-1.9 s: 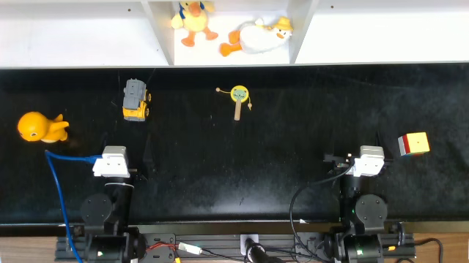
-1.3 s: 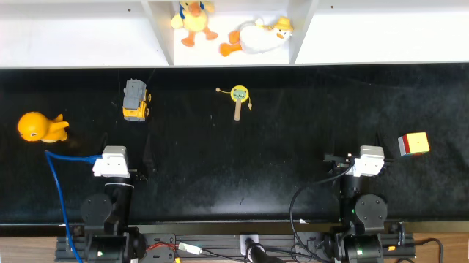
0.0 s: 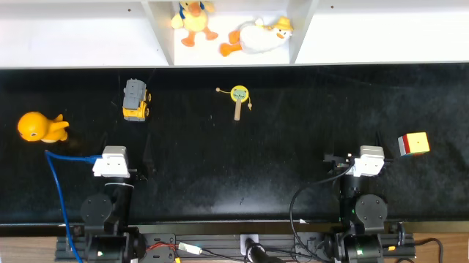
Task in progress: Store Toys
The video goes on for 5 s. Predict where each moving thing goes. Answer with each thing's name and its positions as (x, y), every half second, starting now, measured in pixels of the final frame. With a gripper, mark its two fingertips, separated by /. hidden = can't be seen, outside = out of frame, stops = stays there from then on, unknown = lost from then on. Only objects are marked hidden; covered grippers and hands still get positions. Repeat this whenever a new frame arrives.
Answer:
orange toy dinosaur: (42, 128) (42, 128) (42, 128) hidden (42, 128) (42, 128) (42, 128) (42, 128) (41, 121) (43, 88) (45, 56)
robot's left gripper: (109, 133)/(148, 135) (108, 134)/(147, 135) (59, 137)/(109, 130) (23, 114)/(72, 97) outside/(27, 108) (3, 121)/(44, 116) (9, 125)/(48, 121) (19, 128)/(54, 124) (26, 124)/(46, 122) (23, 115)/(32, 113) (38, 54)/(47, 54)

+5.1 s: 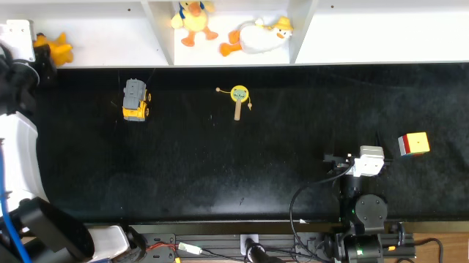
orange toy dinosaur: (45, 49) (43, 39) (41, 33) stops
robot's left gripper: (38, 48)/(47, 48) (38, 42)/(46, 42) (35, 33)/(42, 32) (26, 35)/(61, 31) (22, 31)/(62, 27) (18, 25)/(58, 21) (20, 21)/(60, 17) (24, 20)/(62, 15) (26, 23)/(64, 18) (22, 22)/(61, 17) (13, 31)/(54, 24)

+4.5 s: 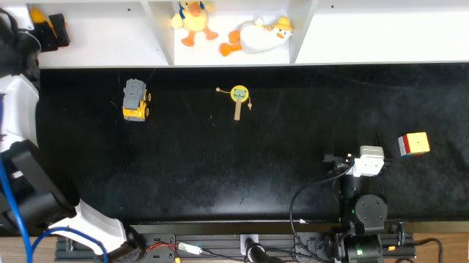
robot's left gripper: (22, 22)/(61, 17) (13, 31)/(54, 24) (11, 54)/(55, 46) (33, 73)/(81, 69) (87, 84)/(128, 87) (98, 87)/(136, 91) (107, 97)/(143, 99) (110, 98)/(145, 100) (117, 103)/(149, 105) (122, 101)/(142, 102) (123, 100)/(142, 101)

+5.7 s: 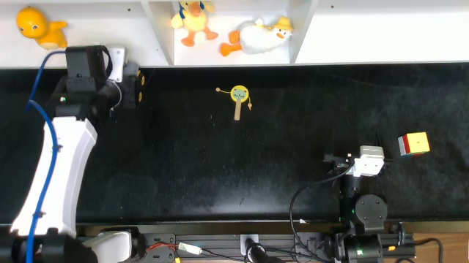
grey and yellow toy truck: (129, 85) (129, 57) (128, 40) stops
robot's left gripper: (117, 84)/(137, 85) (119, 51)/(140, 52) (118, 41)/(139, 41) (108, 41)/(144, 38) (101, 49)/(140, 47) (87, 100)/(131, 94) (80, 110)/(125, 102) (75, 125)/(119, 115) (88, 134)/(124, 124) (95, 140)/(129, 130) (96, 139)/(130, 130)

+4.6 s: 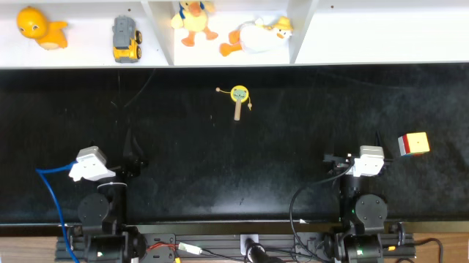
robot's right gripper: (334, 129)/(376, 132) (334, 129)/(376, 132) (334, 129)/(376, 132) (319, 132)/(358, 129) (303, 137)/(326, 136) (294, 111)/(330, 112) (226, 106)/(267, 97) (228, 120)/(259, 118) (226, 125)/(254, 124) (226, 113)/(251, 114) (229, 111)/(245, 111)

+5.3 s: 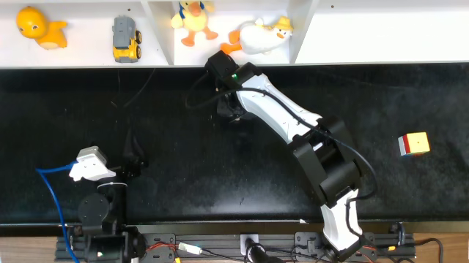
yellow rattle drum: (238, 100) (237, 100) (237, 107) (274, 100) (311, 93) (319, 76) (327, 59) (336, 42) (336, 36) stops
robot's right gripper: (231, 111)/(244, 112) (234, 112)/(239, 113) (236, 123)/(240, 123) (256, 136)/(262, 137) (316, 109)/(321, 111) (347, 69)/(352, 71) (337, 56)/(343, 57) (332, 59)/(337, 59) (332, 51)/(337, 52) (332, 48)/(337, 48) (321, 49)/(348, 48)

